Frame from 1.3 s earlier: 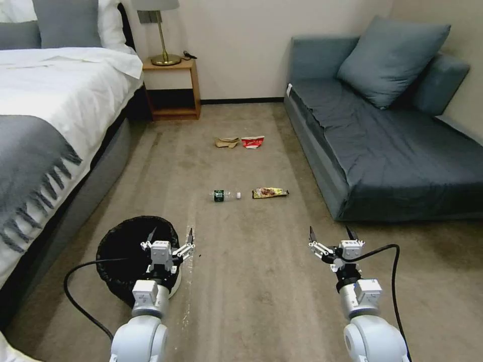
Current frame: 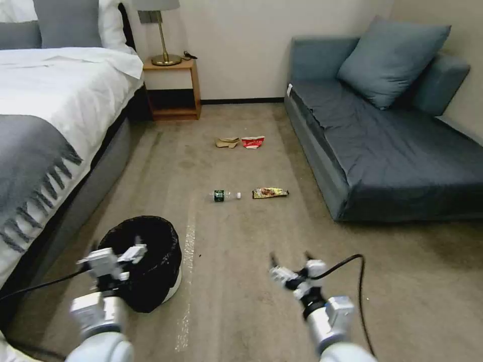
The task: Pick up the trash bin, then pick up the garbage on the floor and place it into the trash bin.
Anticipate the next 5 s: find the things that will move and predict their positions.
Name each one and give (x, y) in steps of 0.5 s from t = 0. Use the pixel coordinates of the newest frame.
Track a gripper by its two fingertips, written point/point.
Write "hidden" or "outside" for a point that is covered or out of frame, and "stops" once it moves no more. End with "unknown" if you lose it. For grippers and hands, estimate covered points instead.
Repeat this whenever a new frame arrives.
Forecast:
trash bin with black liner: (140, 263) (140, 263) (140, 263) (140, 263) (140, 263) (140, 263) (140, 262) (137, 260) (134, 258) (126, 255) (120, 252)
robot's left gripper: (101, 240)/(141, 231) (66, 248)/(109, 231) (65, 273)/(106, 252) (86, 295)/(119, 270) (87, 290)/(118, 266) (95, 279)/(117, 261) (101, 261)/(108, 256) (102, 262)/(104, 260) (99, 261)/(102, 259) (82, 248)/(84, 246) (78, 244)/(81, 243)
robot's right gripper: (308, 251)/(275, 252) (289, 265)/(256, 266) (291, 268)/(257, 269) (293, 264)/(260, 264) (296, 263)/(263, 262) (293, 265)/(260, 264) (294, 264)/(261, 263) (295, 263)/(262, 262) (295, 264)/(262, 263) (296, 263)/(263, 261) (298, 253)/(266, 251)

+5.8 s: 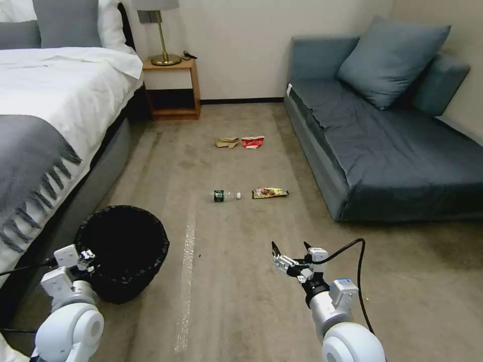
clear plastic bottle with green label: (224, 196) (223, 200) (223, 207) (222, 215) (221, 224) (219, 235) (218, 248) (217, 261) (216, 274) (216, 284) (216, 284)
yellow snack wrapper: (270, 193) (270, 197) (271, 204) (272, 211) (273, 220) (274, 230) (275, 242) (276, 255) (278, 267) (280, 276) (280, 276)
crumpled brown paper: (227, 143) (226, 145) (226, 149) (225, 154) (224, 159) (224, 164) (223, 170) (222, 177) (221, 183) (221, 188) (221, 188)
robot's right gripper: (305, 243)/(274, 243) (302, 246)/(271, 245) (302, 247)/(271, 246) (302, 247)/(270, 246) (301, 247)/(269, 247) (300, 250)/(269, 249) (299, 250)/(268, 249) (299, 250)/(268, 249) (297, 249)/(266, 248) (291, 241)/(262, 245) (264, 230)/(244, 248)

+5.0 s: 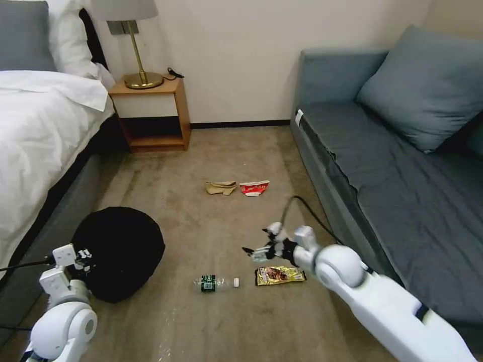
trash bin with black liner: (118, 254) (122, 253) (125, 251) (125, 254) (125, 255) (126, 254) (130, 250) (133, 250) stops
clear plastic bottle with green label: (216, 284) (216, 284) (216, 284) (215, 281) (210, 268) (196, 253) (149, 235) (132, 228) (132, 238) (134, 251) (137, 264)
robot's left gripper: (79, 244)/(82, 243) (79, 239)/(82, 238) (86, 241)/(89, 240) (87, 243)/(90, 242) (88, 243)/(91, 242) (88, 244)/(91, 243) (95, 240)/(98, 239) (99, 240)/(102, 239) (99, 238)/(102, 237) stops
robot's right gripper: (264, 230)/(244, 248) (226, 256)/(212, 281) (217, 267)/(207, 293) (220, 276)/(213, 298) (217, 277)/(214, 286) (205, 247)/(200, 253) (157, 230)/(149, 236) (141, 231)/(129, 239) (155, 227)/(129, 245) (203, 214)/(179, 232) (262, 239)/(246, 259)

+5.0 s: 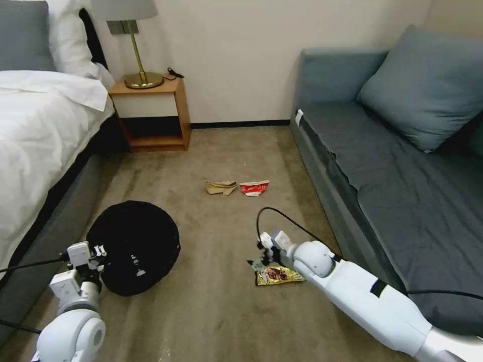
yellow snack wrapper: (280, 276) (280, 276) (280, 276) (278, 273) (268, 258) (222, 248) (167, 239) (136, 235) (141, 245) (141, 255) (140, 254)
robot's right gripper: (262, 239)/(246, 259) (286, 260)/(271, 279) (296, 266)/(282, 281) (290, 271)/(284, 278) (279, 264)/(279, 265) (224, 225)/(224, 225) (158, 224)/(158, 224) (146, 242)/(144, 243) (161, 232)/(144, 242) (194, 204)/(166, 215) (226, 203)/(201, 210)

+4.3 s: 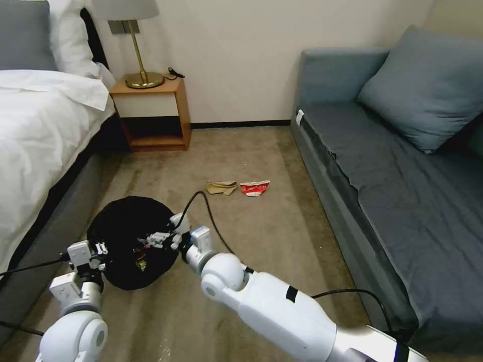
trash bin with black liner: (134, 243) (133, 242) (132, 242) (132, 242) (133, 243) (133, 242) (132, 242) (131, 241) (128, 241) (125, 241) (122, 241)
clear plastic bottle with green label: (138, 258) (137, 257) (136, 257) (137, 257) (137, 258) (137, 257) (137, 256) (135, 255) (133, 255) (130, 255) (127, 256)
yellow snack wrapper: (141, 255) (140, 254) (139, 254) (140, 254) (140, 255) (140, 254) (139, 253) (138, 252) (135, 252) (133, 253) (130, 253)
crumpled brown paper: (221, 188) (221, 188) (221, 188) (221, 191) (220, 197) (219, 206) (219, 217) (218, 229) (218, 237) (217, 245) (217, 252)
robot's left gripper: (97, 234)/(99, 233) (94, 233)/(97, 232) (94, 233)/(97, 232) (95, 233)/(97, 232) (96, 234)/(98, 233) (96, 234)/(99, 233) (95, 233)/(98, 233) (95, 232)/(98, 231) (92, 231)/(95, 230) (89, 233)/(91, 232) (86, 234)/(89, 233)
robot's right gripper: (176, 213)/(148, 225) (219, 202)/(193, 210) (227, 203)/(202, 210) (228, 204)/(202, 211) (227, 205)/(202, 212) (229, 206)/(204, 213) (228, 206)/(203, 213) (225, 210)/(201, 219) (221, 209)/(198, 220) (224, 207)/(202, 221) (227, 211)/(206, 226)

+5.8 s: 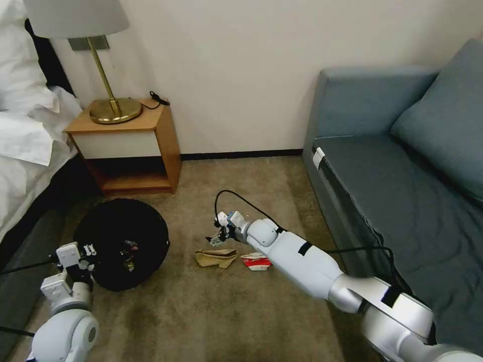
trash bin with black liner: (122, 244) (122, 245) (126, 243) (128, 240) (127, 240) (126, 241) (127, 240) (130, 239) stops
clear plastic bottle with green label: (127, 259) (128, 260) (131, 257) (133, 254) (132, 254) (131, 255) (132, 255) (135, 253) stops
yellow snack wrapper: (130, 256) (130, 257) (134, 255) (136, 252) (135, 251) (133, 253) (134, 252) (137, 251) stops
crumpled brown paper: (216, 258) (216, 258) (216, 258) (216, 256) (216, 250) (215, 238) (197, 216) (166, 212) (142, 222) (149, 234) (153, 241)
robot's left gripper: (85, 236)/(87, 235) (87, 238)/(90, 237) (91, 235)/(94, 234) (93, 231)/(95, 230) (92, 231)/(95, 230) (90, 232)/(93, 231) (93, 231)/(96, 230) (96, 230)/(98, 229) stops
robot's right gripper: (221, 218)/(206, 237) (222, 232)/(212, 254) (229, 241)/(219, 260) (225, 246)/(220, 254) (222, 250)/(222, 250) (222, 241)/(222, 241) (214, 221)/(214, 221) (162, 212)/(162, 212) (153, 227)/(152, 227) (158, 222)/(150, 230) (195, 210)/(179, 231)

